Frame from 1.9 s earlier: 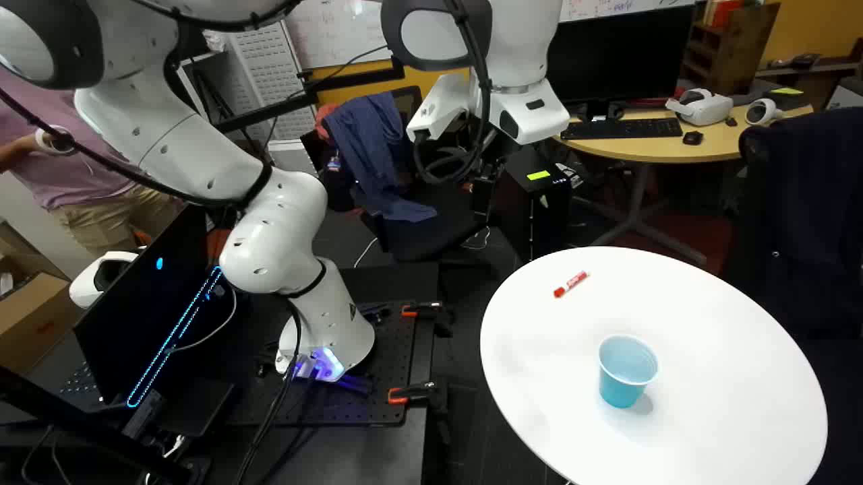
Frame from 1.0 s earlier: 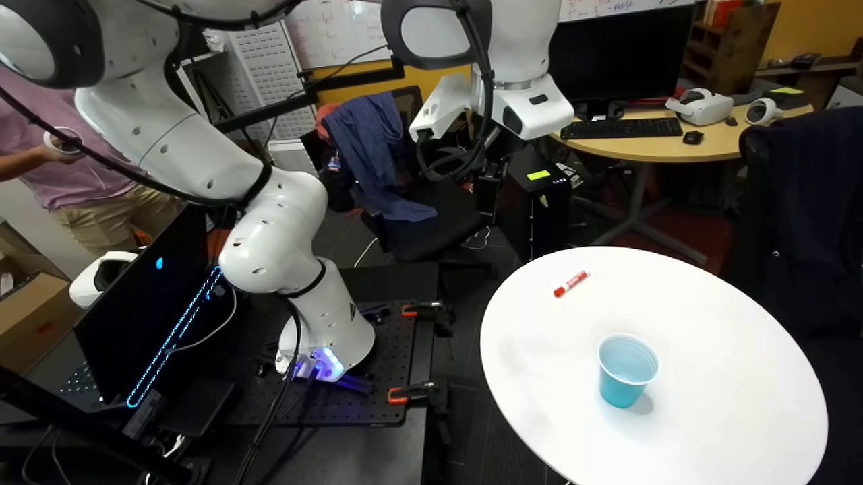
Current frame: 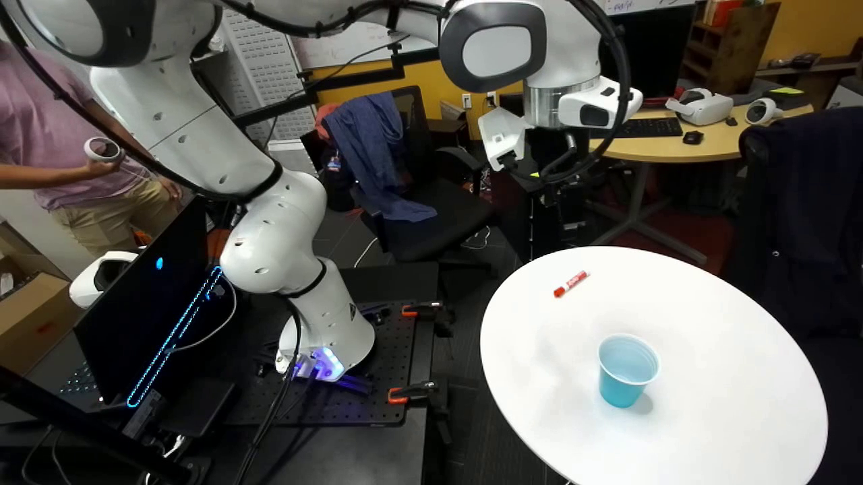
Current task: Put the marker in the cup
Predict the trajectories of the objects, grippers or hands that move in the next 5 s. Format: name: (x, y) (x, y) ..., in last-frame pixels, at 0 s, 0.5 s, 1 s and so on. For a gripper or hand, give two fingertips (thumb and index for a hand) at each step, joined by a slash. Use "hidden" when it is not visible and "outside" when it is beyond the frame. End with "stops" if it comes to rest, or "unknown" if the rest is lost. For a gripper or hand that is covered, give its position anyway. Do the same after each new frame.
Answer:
human hand on the left: (106, 158)/(120, 167) (110, 161)/(123, 169) (63, 169)/(78, 178) (72, 171)/(86, 180) (95, 171)/(109, 180) (111, 176)/(123, 184) (117, 177)/(129, 185) (119, 174)/(132, 182) (117, 168)/(129, 176) (118, 171)/(130, 180) (122, 176)/(133, 186)
human hand on the right: (166, 189)/(175, 199) (164, 187)/(172, 199) (163, 187)/(171, 201) (163, 187)/(171, 201) (163, 185)/(173, 199) (164, 182)/(174, 196) (164, 181)/(174, 193) (167, 177)/(176, 191) (156, 180)/(166, 193) stops
gripper: (569, 236)/(553, 205) (588, 241)/(558, 215) (590, 247)/(556, 222) (591, 256)/(555, 231) (583, 254)/(545, 234) (593, 245)/(556, 226) (601, 256)/(565, 236) (598, 265)/(564, 245) (597, 271)/(563, 253) (589, 272)/(555, 255) (583, 283)/(550, 264)

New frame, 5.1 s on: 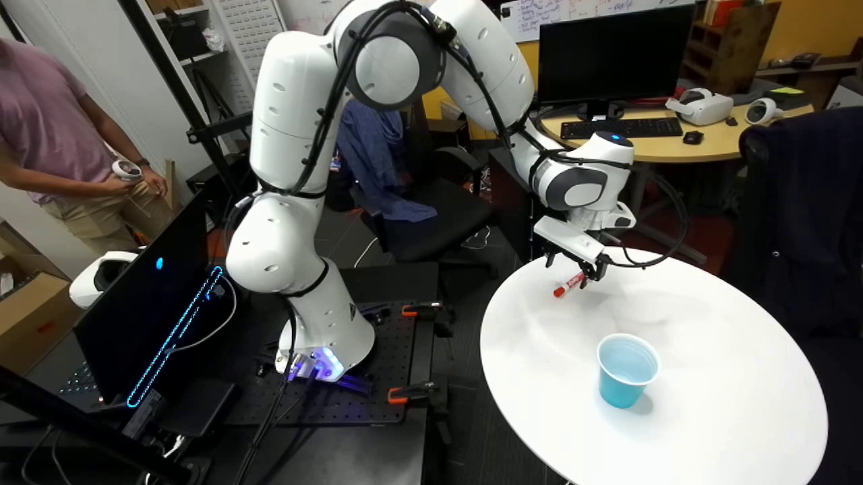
red and white marker: (570, 284) (570, 284) (570, 284) (574, 286) (579, 288) (585, 278) (590, 267) (588, 259) (577, 266) (573, 278) (570, 290)
human hand on the left: (123, 178)/(134, 187) (125, 178)/(135, 188) (127, 179)/(137, 189) (127, 179)/(138, 189) (126, 178)/(136, 187) (111, 168)/(123, 178) (95, 156)/(108, 167) (84, 156)/(98, 167) (77, 168)/(89, 182) (86, 178)/(96, 192) (97, 188)/(106, 202)
gripper: (582, 285)/(550, 267) (588, 292)/(556, 274) (592, 295)/(559, 277) (591, 293)/(571, 282) (587, 290)/(580, 286) (594, 284)/(587, 280) (603, 266)/(596, 262) (596, 260)/(591, 256) (585, 268)/(580, 264) (564, 289)/(560, 284) (548, 297)/(543, 293)

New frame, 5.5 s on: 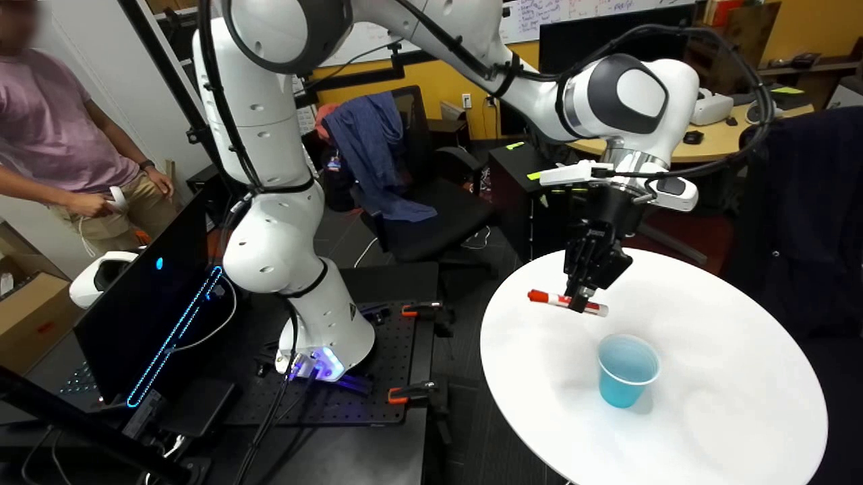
red and white marker: (568, 302) (588, 318) (592, 323) (590, 322) (596, 328) (604, 335) (612, 349) (615, 357) (621, 362) (627, 371) (626, 385)
human hand on the left: (108, 197)/(115, 210) (110, 195)/(118, 208) (113, 193)/(121, 207) (121, 196)/(129, 208) (126, 202)/(133, 215) (128, 210)/(132, 223) (129, 213)/(134, 227) (130, 214)/(136, 228) (131, 214)/(136, 228) (124, 208)/(131, 221) (110, 193)/(119, 207)
gripper: (575, 310)/(569, 306) (603, 329)/(595, 327) (600, 331)/(591, 329) (597, 329)/(587, 327) (605, 336)/(594, 333) (611, 344)/(599, 339) (620, 359)/(608, 354) (619, 367)/(608, 362) (624, 368)/(605, 359) (642, 368)/(596, 344) (652, 356)/(600, 332)

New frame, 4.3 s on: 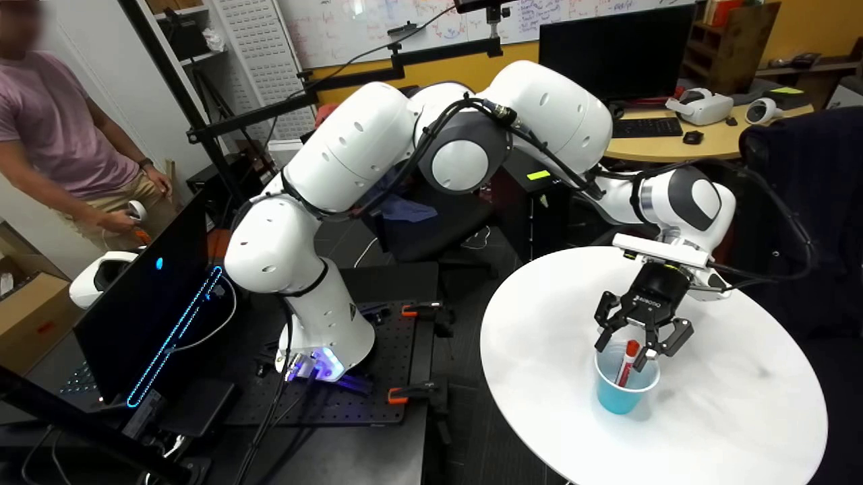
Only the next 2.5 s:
red and white marker: (627, 365) (626, 379) (626, 387) stops
human hand on the left: (131, 214)/(136, 228) (116, 200)/(124, 213) (98, 187)/(109, 201) (78, 178)/(93, 189) (69, 174)/(85, 183) (66, 174)/(82, 183)
gripper: (634, 369)/(599, 351) (647, 365)/(596, 339) (662, 335)/(610, 315) (658, 300)/(617, 280) (652, 279)/(620, 256) (648, 269)/(619, 244)

